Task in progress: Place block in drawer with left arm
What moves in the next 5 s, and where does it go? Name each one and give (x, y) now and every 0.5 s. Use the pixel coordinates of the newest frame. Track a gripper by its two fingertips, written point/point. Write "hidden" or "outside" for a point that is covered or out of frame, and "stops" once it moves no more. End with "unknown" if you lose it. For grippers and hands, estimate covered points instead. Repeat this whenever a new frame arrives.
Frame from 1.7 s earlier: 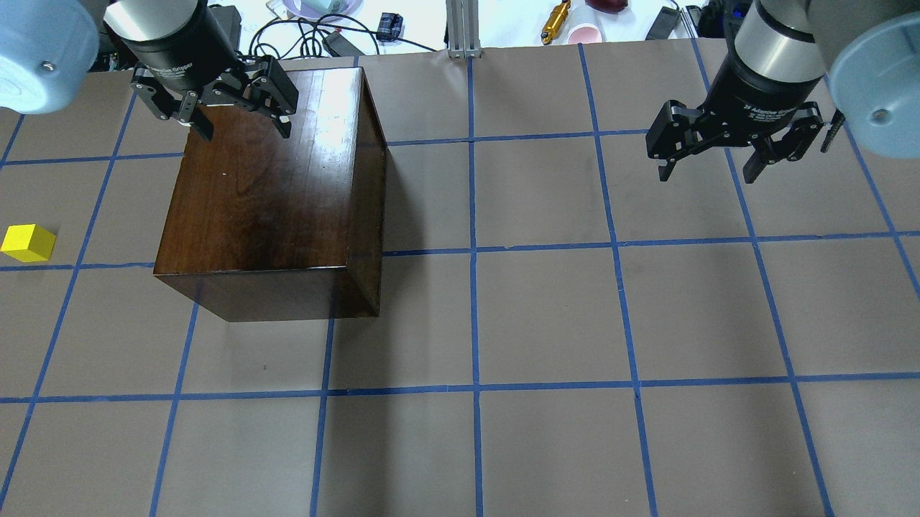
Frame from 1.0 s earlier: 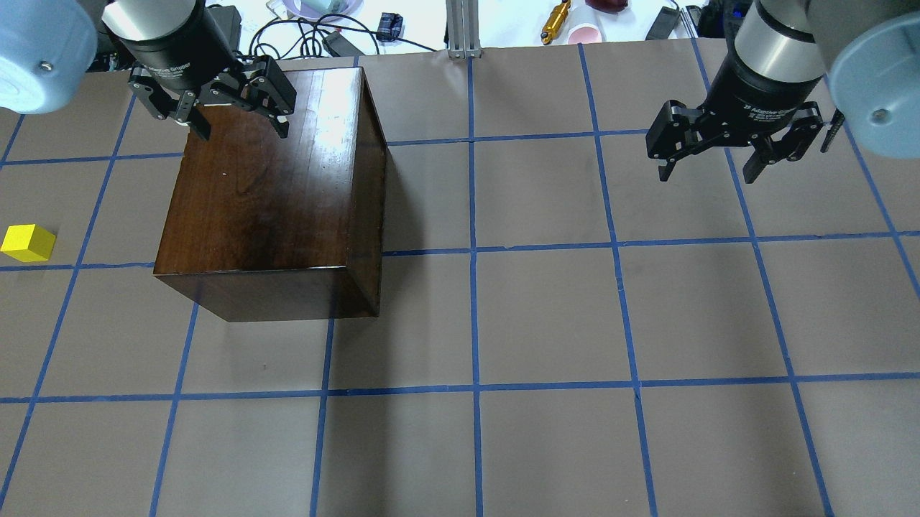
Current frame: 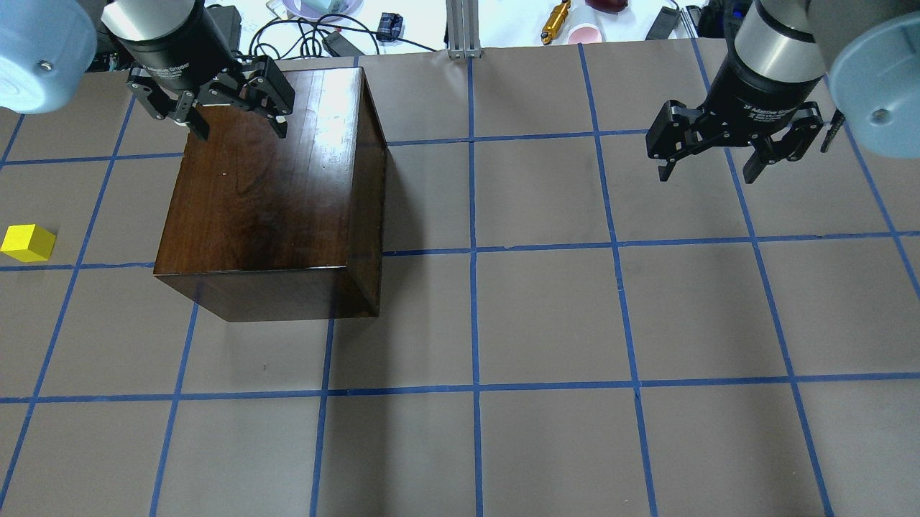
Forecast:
robot's left gripper: (211, 135)/(283, 132) (203, 130)/(275, 127) (146, 132)/(213, 130) (87, 146)/(145, 146) (78, 162)/(128, 160) (101, 172)/(145, 167) (123, 183)/(163, 174) (140, 192)/(178, 178) (152, 199)/(189, 184) (158, 203)/(194, 188) (162, 206)/(197, 191)

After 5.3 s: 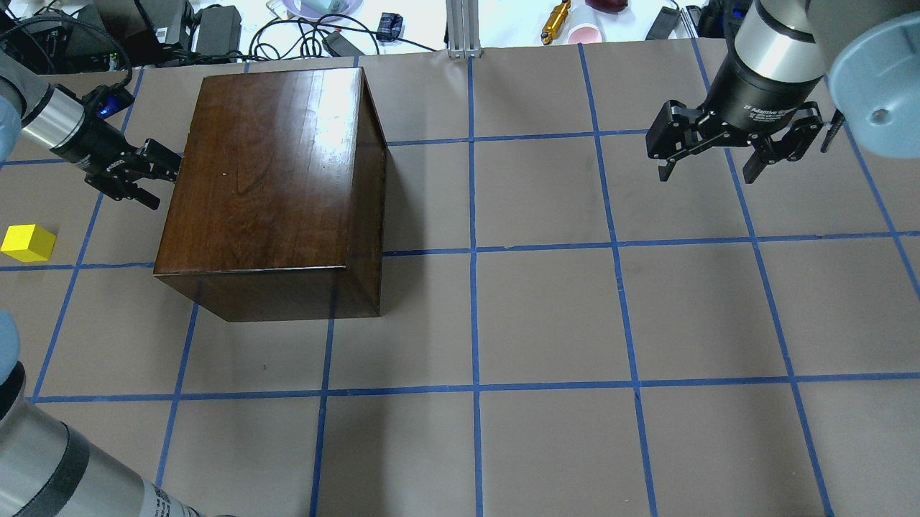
wooden drawer with metal handle: (259, 192) (259, 192) (257, 192) (255, 192) (251, 192) (244, 192) (237, 193) (232, 194) (229, 194) (224, 194) (216, 195)
robot's left gripper: (163, 207)/(198, 193) (166, 209)/(199, 195) (166, 208)/(197, 196) (161, 207)/(192, 195) (155, 208)/(186, 198) (148, 209)/(176, 200) (140, 210)/(169, 201) (138, 210)/(166, 200) (131, 210)/(160, 201) (124, 206)/(152, 199) (116, 208)/(144, 201)

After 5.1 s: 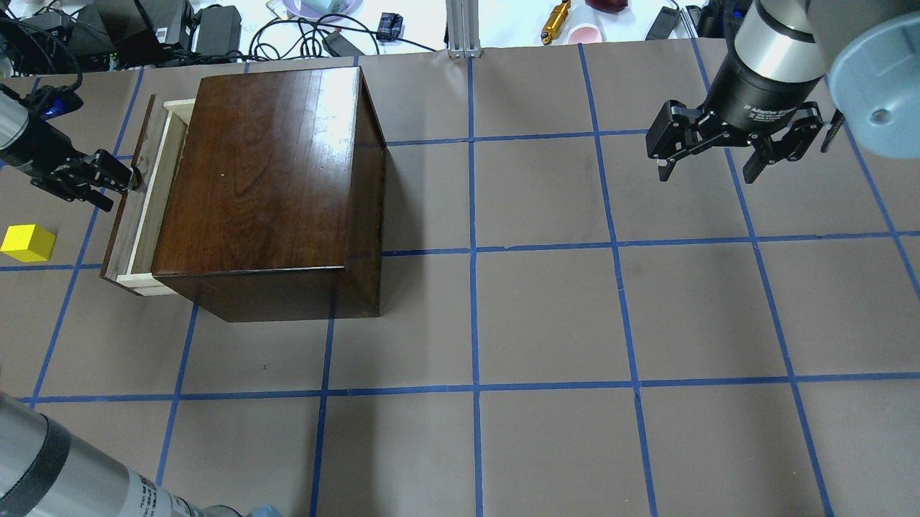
wooden drawer with metal handle: (214, 195) (209, 195) (204, 195) (198, 196) stops
robot's left gripper: (114, 208)/(142, 202) (107, 209)/(136, 202) (100, 209)/(129, 203) (92, 211)/(121, 206) (85, 212)/(115, 207) (80, 212)/(111, 208) (71, 208)/(107, 203) (28, 204)/(74, 197) outside/(36, 195) outside/(29, 205) outside/(21, 221)

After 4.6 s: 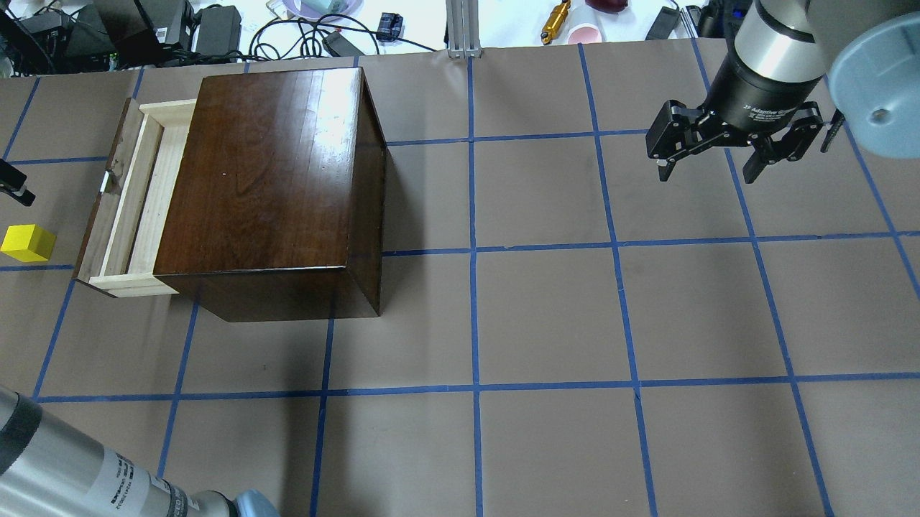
yellow block: (29, 243) (29, 243) (29, 243) (29, 243) (29, 244) (22, 241) (6, 229) (7, 212) (17, 193) (73, 173) (113, 180)
robot's left gripper: outside/(27, 206) outside/(23, 224) outside/(39, 237) (5, 244)/(45, 247) (15, 248)/(44, 251) (13, 246)/(36, 248) outside/(9, 235) outside outside/(29, 197) (66, 178)/(99, 175) (108, 191)/(139, 186)

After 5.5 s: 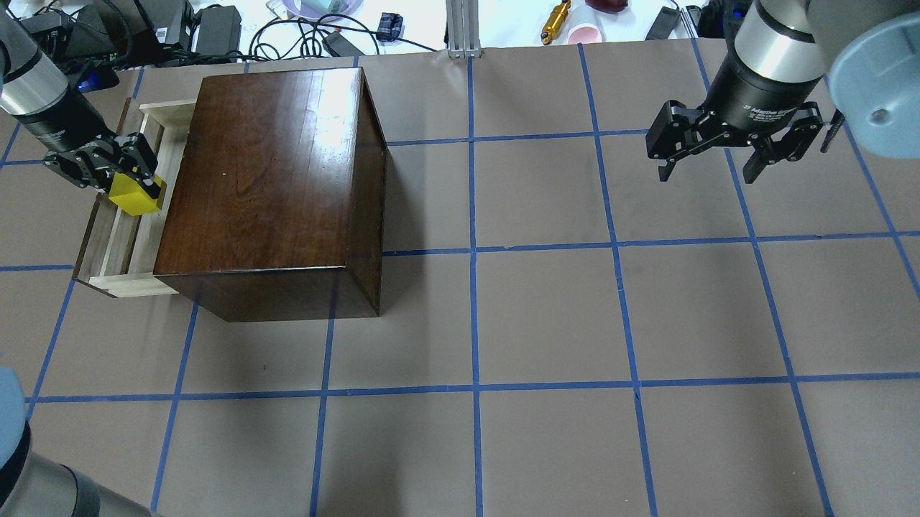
yellow block: (137, 192) (149, 197) stops
robot's left gripper: (128, 201)/(159, 196) (144, 204)/(173, 199) (120, 193)/(173, 184) (88, 173)/(146, 164) (41, 165)/(110, 152) (27, 173)/(100, 157) (96, 148)/(171, 133) (163, 142)/(239, 136) (174, 138)/(250, 136) (183, 136)/(258, 130) (182, 136)/(258, 130)

